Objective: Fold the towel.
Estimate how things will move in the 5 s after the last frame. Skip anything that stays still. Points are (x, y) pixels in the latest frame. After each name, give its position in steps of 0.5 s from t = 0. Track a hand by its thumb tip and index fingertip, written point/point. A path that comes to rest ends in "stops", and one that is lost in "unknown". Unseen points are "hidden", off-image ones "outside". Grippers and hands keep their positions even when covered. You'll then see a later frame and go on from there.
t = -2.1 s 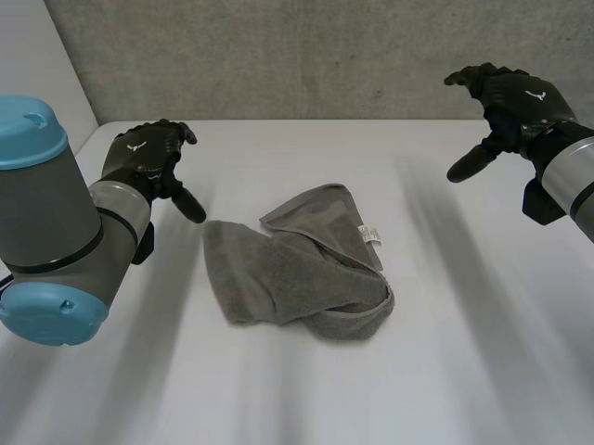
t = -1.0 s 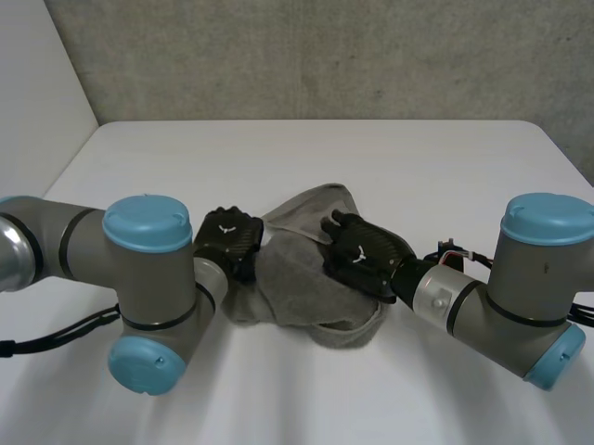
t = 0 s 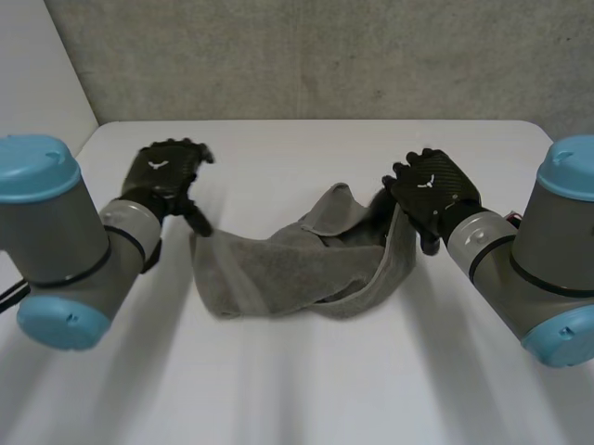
gray towel: (309, 260) (311, 263) (301, 255) (270, 237) (265, 237) (263, 237) (260, 232) (260, 234) (262, 243) (264, 257) (278, 250)
left robot hand: (206, 232)/(211, 160) (248, 270)/(257, 224) (231, 246)/(243, 217) (187, 207)/(196, 176) (204, 264)/(222, 193) (249, 347)/(276, 273) (232, 319)/(251, 248) (220, 304)/(236, 249) (215, 280)/(230, 243) (209, 247)/(224, 223) (220, 191)/(232, 177)
right robot hand: (429, 251)/(387, 186) (395, 272)/(352, 235) (374, 277)/(343, 248) (371, 277)/(341, 248) (381, 288)/(331, 240) (373, 302)/(320, 254) (341, 279)/(307, 248) (331, 282)/(303, 255) (331, 275)/(307, 252) (341, 261)/(318, 240) (329, 180)/(306, 157)

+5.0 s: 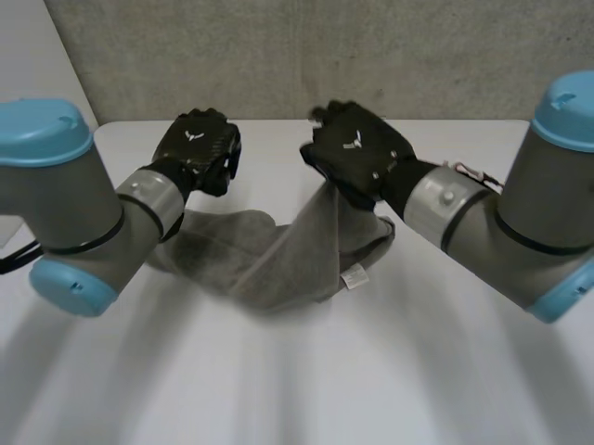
gray towel: (278, 250) (267, 266) (262, 268) (261, 269) (259, 270) (258, 269) (255, 267) (253, 265) (251, 264) (251, 234) (266, 143)
left robot hand: (220, 191)/(232, 177) (255, 289)/(269, 238) (259, 328)/(272, 281) (272, 322)/(287, 282) (289, 323)/(302, 287) (283, 323)/(295, 291) (268, 322)/(281, 290) (256, 318)/(270, 287) (247, 313)/(260, 283) (238, 260)/(251, 230) (237, 105)/(252, 78)
right robot hand: (329, 180)/(306, 157) (342, 233)/(320, 212) (354, 259)/(333, 239) (354, 266)/(332, 247) (354, 267)/(332, 247) (351, 284)/(323, 256) (347, 312)/(307, 271) (343, 308)/(305, 270) (340, 285)/(312, 260) (338, 266)/(317, 251) outside

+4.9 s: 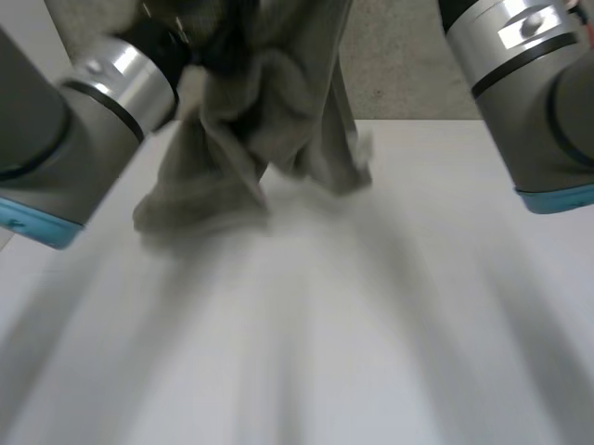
gray towel: (260, 121) (291, 234) (292, 235) (292, 232) (291, 236) (283, 233) (284, 235) (288, 261) (288, 261) (288, 261) (286, 253)
left robot hand: (234, 59)/(247, 32) (251, 290)/(270, 262) (237, 289)/(257, 258) (209, 289)/(225, 253) (211, 288)/(224, 254) (200, 218)/(213, 187) (199, 177)/(216, 141) (192, 220)/(213, 149) (247, 342)/(278, 274) (266, 300)/(282, 264) (244, 288)/(258, 255)
right robot hand: outside (383, 247)/(362, 229) (386, 240)/(366, 225) (405, 231)/(389, 215) (410, 234)/(393, 219) (414, 196)/(397, 179) (414, 174)/(397, 156) (407, 208)/(389, 194) (407, 213)/(391, 198) (405, 222)/(388, 209) (404, 230)/(386, 215)

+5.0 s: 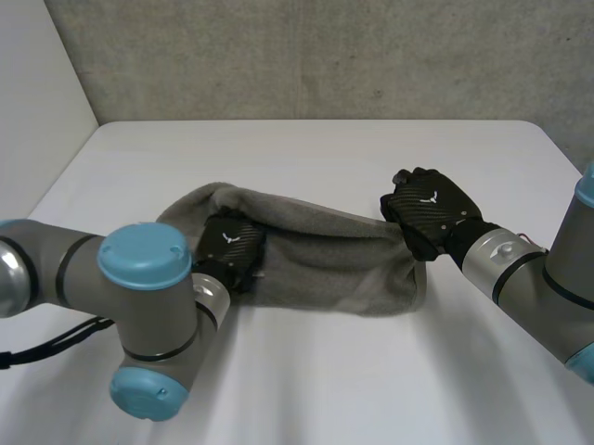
gray towel: (286, 253) (280, 261) (280, 261) (273, 263) (266, 264) (263, 265) (263, 266) (262, 267) (263, 265) (270, 248) (255, 170)
left robot hand: (244, 288)/(258, 255) (209, 289)/(224, 255) (224, 290)/(239, 255) (184, 280)/(194, 231) (145, 269)/(149, 206) (165, 261)/(176, 194) (213, 256)/(234, 196) (213, 262)/(228, 220) (212, 260)/(222, 232) (206, 225)/(217, 198) (182, 115)/(194, 89)
right robot hand: (404, 230)/(386, 215) (392, 247)/(374, 232) (389, 250)/(371, 235) (395, 249)/(378, 235) (401, 248)/(384, 235) (403, 248)/(386, 234) (401, 250)/(382, 235) (391, 262)/(368, 240) (381, 260)/(357, 234) (376, 201)/(355, 182) (386, 82)/(367, 63)

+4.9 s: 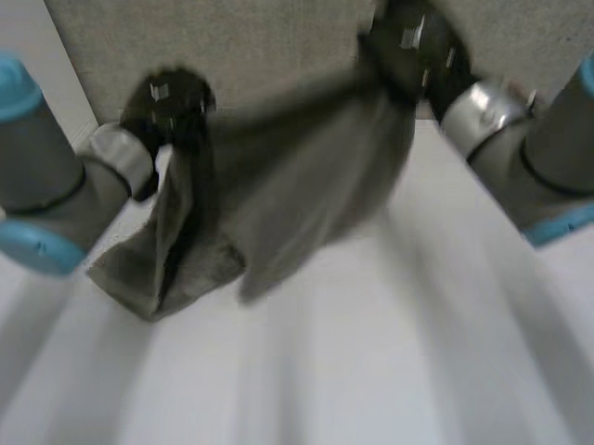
gray towel: (265, 185) (237, 139) (283, 221) (301, 240) (295, 245) (288, 248) (286, 249) (291, 238) (313, 203) (320, 180) (298, 84)
left robot hand: (198, 139)/(210, 111) (142, 75)/(153, 51) (177, 230)/(190, 206) (181, 272)/(192, 251) (174, 297)/(189, 269) (181, 317)/(195, 279) (185, 318)/(197, 282) (169, 272)/(181, 247) (118, 136)/(129, 115) (108, 105)/(123, 88) (91, 32)/(103, 26)
right robot hand: (381, 75)/(362, 57) (402, 122)/(387, 101) (420, 214)/(404, 198) (452, 228)/(436, 212) (459, 235)/(441, 219) (457, 239)/(439, 222) (454, 243)/(437, 224) (464, 222)/(448, 205) (505, 117)/(488, 104) (491, 70)/(476, 59) (518, 29)/(503, 25)

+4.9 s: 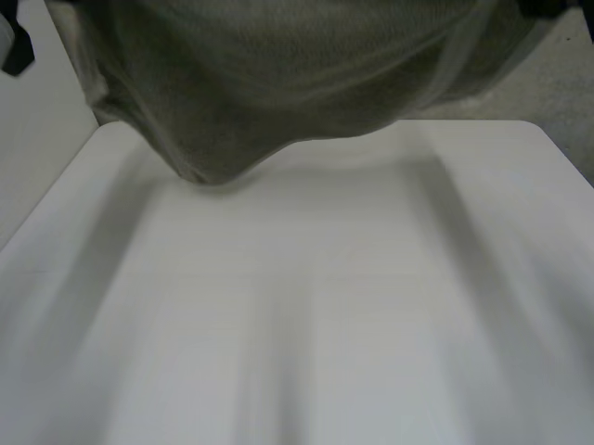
gray towel: (292, 60) (320, 179) (319, 239) (318, 240) (318, 243) stops
left robot hand: (84, 5)/(97, 0) (116, 140)/(128, 130) (149, 197)/(163, 182) (182, 198)/(192, 182) (190, 202)/(204, 162) (191, 212)/(210, 147) (189, 239)/(212, 172) (188, 266)/(213, 197) (179, 277)/(202, 207) (175, 281)/(196, 211) (175, 282)/(196, 212)
right robot hand: (518, 3)/(502, 0) (520, 134)/(505, 124) (486, 191)/(468, 178) (462, 197)/(448, 183) (467, 211)/(446, 172) (475, 230)/(445, 168) (473, 266)/(440, 204) (472, 301)/(435, 240) (493, 308)/(459, 254) (502, 313)/(472, 261) (492, 310)/(465, 261)

